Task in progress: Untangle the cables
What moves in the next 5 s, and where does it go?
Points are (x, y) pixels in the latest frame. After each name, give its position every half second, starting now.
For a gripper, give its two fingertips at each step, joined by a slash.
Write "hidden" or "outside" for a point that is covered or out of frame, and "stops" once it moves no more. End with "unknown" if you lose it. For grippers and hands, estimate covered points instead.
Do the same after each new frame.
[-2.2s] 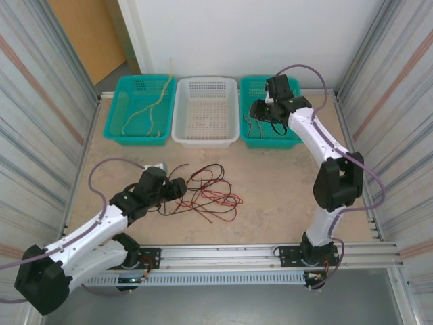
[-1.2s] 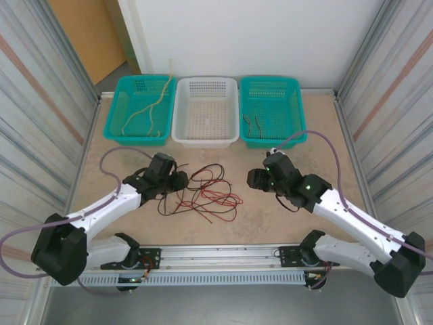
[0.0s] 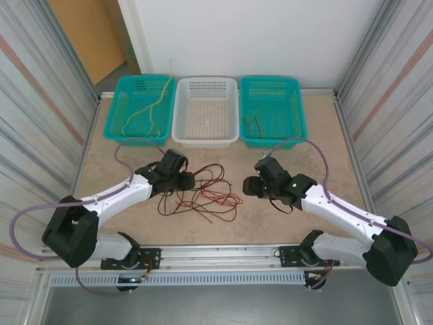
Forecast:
short black cable: (170, 196) (170, 196) (178, 182) (181, 162) (187, 148) (198, 142) (209, 136) (218, 133) (216, 135) stops
robot's left gripper: (183, 183)/(192, 182) (182, 192)/(187, 192) (182, 169)/(182, 169) (179, 143)/(180, 143) (185, 138)/(186, 138) (187, 138)/(187, 138) (179, 139)/(189, 141) (201, 167)/(208, 173) (206, 158)/(211, 163) (208, 157)/(214, 163) (214, 157)/(214, 157)
robot's right gripper: (247, 186)/(260, 188) (247, 184)/(260, 186) (244, 178)/(258, 180) (215, 171)/(228, 167) (186, 172)/(195, 166) (185, 167)/(187, 165) (193, 158)/(193, 158) (211, 142)/(211, 142) (209, 144)/(209, 144) stops

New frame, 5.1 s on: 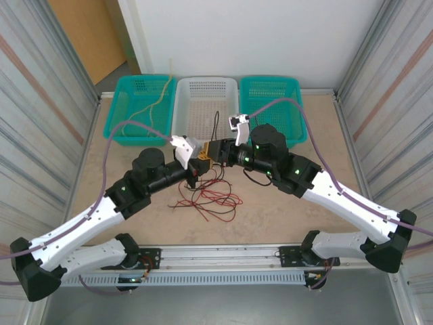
short black cable: (214, 137) (210, 126) (208, 108) (209, 128) stops
robot's left gripper: (213, 156)/(214, 156) (205, 108)/(206, 108) (200, 89)/(218, 92) (195, 129)/(208, 132) (192, 179)/(199, 180) (186, 183)/(193, 183) (185, 180)/(192, 181) (185, 181)/(192, 181) stops
robot's right gripper: (206, 145)/(210, 144) (250, 152)/(264, 153) (265, 176)/(280, 178) (254, 181)/(269, 182) (234, 185)/(248, 186) (221, 182)/(233, 181) (219, 176)/(221, 176) (220, 179)/(227, 177) (219, 182)/(229, 178) (224, 184)/(231, 181) (225, 182)/(226, 181)

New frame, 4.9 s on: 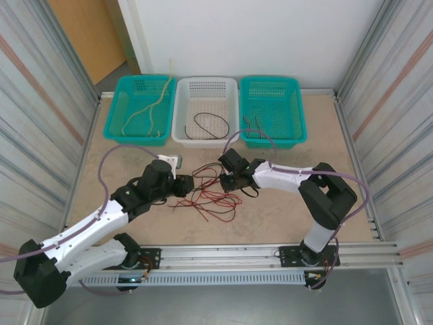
long black cable: (210, 182) (212, 179) (217, 173) (219, 170) (217, 170) (216, 170) (218, 170) (221, 164) (213, 136) (204, 117) (202, 92)
robot's left gripper: (188, 180)/(193, 180) (185, 174)/(198, 174) (198, 161)/(205, 162) (205, 158)/(212, 163) (202, 148)/(212, 157) (203, 149)/(210, 159) (209, 153)/(211, 156) (209, 148)/(209, 149) (183, 117)/(183, 117) (179, 113)/(180, 113) (179, 80)/(179, 80)
robot's right gripper: (225, 183)/(227, 182) (220, 181)/(220, 181) (234, 165)/(235, 164) (238, 162)/(239, 161) (233, 166)/(234, 165) (230, 169)/(230, 168) (230, 167)/(230, 167) (232, 167)/(234, 165) (231, 166)/(245, 158) (233, 164)/(249, 157) (237, 167)/(253, 162)

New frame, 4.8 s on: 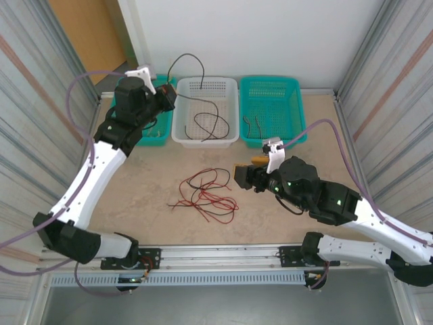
long black cable: (197, 94) (209, 89) (206, 115) (204, 121) stops
red cable: (214, 202) (214, 202) (214, 202) (214, 202) (214, 202) (213, 198) (212, 194) (215, 190) (218, 185) (220, 183) (222, 178)
red cable: (194, 192) (194, 192) (194, 192) (194, 192) (194, 192) (196, 189) (199, 186) (203, 183) (207, 181) (210, 180) (210, 178)
robot's left gripper: (173, 89)/(174, 89) (187, 82)/(187, 82) (180, 94)/(193, 86) (179, 122)/(191, 120) (180, 170)/(191, 170) (184, 173)/(196, 172) (184, 173)/(196, 172) (190, 172)/(202, 172) (199, 174)/(212, 174) (204, 176)/(214, 177) (197, 180)/(205, 180)
robot's right gripper: (236, 165)/(252, 160) (239, 168)/(256, 165) (242, 169)/(259, 166) (242, 173)/(258, 172) (241, 193)/(253, 193) (234, 205)/(241, 205) (234, 203)/(234, 203) (233, 190)/(233, 190) (233, 190)/(233, 190) (230, 190)/(230, 190) (235, 186)/(235, 186)

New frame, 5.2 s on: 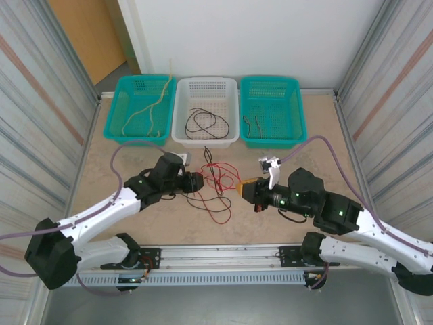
black cable: (212, 171) (214, 176) (212, 175) (211, 176) (217, 175) (221, 171) (226, 168) (234, 164) (236, 162) (230, 164) (230, 160)
red cable: (223, 176) (219, 176) (216, 175) (213, 174) (214, 172) (217, 168) (220, 164) (227, 159) (229, 156) (227, 155) (226, 153)
red cable: (210, 176) (209, 173) (206, 171) (201, 171) (202, 171) (204, 167) (207, 163) (215, 160) (219, 158) (216, 158) (216, 156)
robot's left gripper: (194, 181)/(203, 181) (195, 174)/(208, 175) (196, 175)/(209, 175) (195, 174)/(207, 174) (201, 174)/(201, 174) (199, 174)/(205, 175) (212, 175)/(217, 177) (212, 183)/(215, 185) (204, 186)/(207, 188) (220, 184)/(226, 188) (217, 180)/(224, 185)
robot's right gripper: (238, 185)/(238, 185) (233, 184)/(233, 183) (229, 184)/(229, 184) (230, 183)/(230, 183) (235, 179)/(235, 179) (237, 177)/(237, 177) (236, 174)/(236, 174) (243, 170)/(243, 170) (245, 166)/(245, 166) (242, 165)/(242, 165) (243, 163)/(243, 163)

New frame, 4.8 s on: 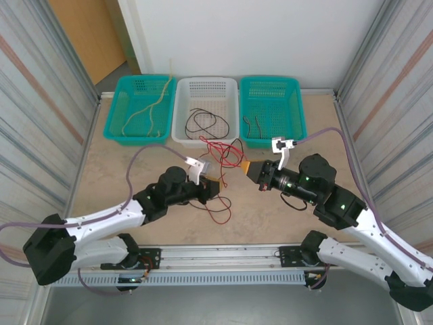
black cable: (231, 157) (230, 162) (235, 161) (242, 167) (231, 166) (224, 170) (224, 170) (224, 170) (224, 170) (223, 172) (218, 177)
red cable: (227, 153) (227, 152) (232, 150) (240, 158) (234, 180) (218, 195) (219, 199) stops
red cable: (216, 156) (215, 155) (212, 155) (187, 166) (176, 161) (186, 146) (191, 140) (195, 135) (195, 129) (197, 125) (194, 108)
robot's left gripper: (221, 183)/(223, 184) (220, 181)/(225, 184) (216, 179)/(217, 179) (181, 182)/(182, 182) (171, 164)/(172, 164) (181, 152)/(181, 153) (189, 143)/(190, 143) (192, 142)/(192, 142) (189, 131)/(189, 132) (192, 129)/(192, 129) (191, 117)/(191, 117)
robot's right gripper: (243, 163)/(243, 163) (243, 162)/(243, 162) (247, 160)/(247, 160) (258, 164)/(258, 164) (241, 187)/(243, 187) (213, 181)/(228, 177) (194, 187)/(204, 184) (201, 181)/(201, 181) (211, 191)/(211, 191) (196, 187)/(210, 180) (203, 169)/(203, 169)

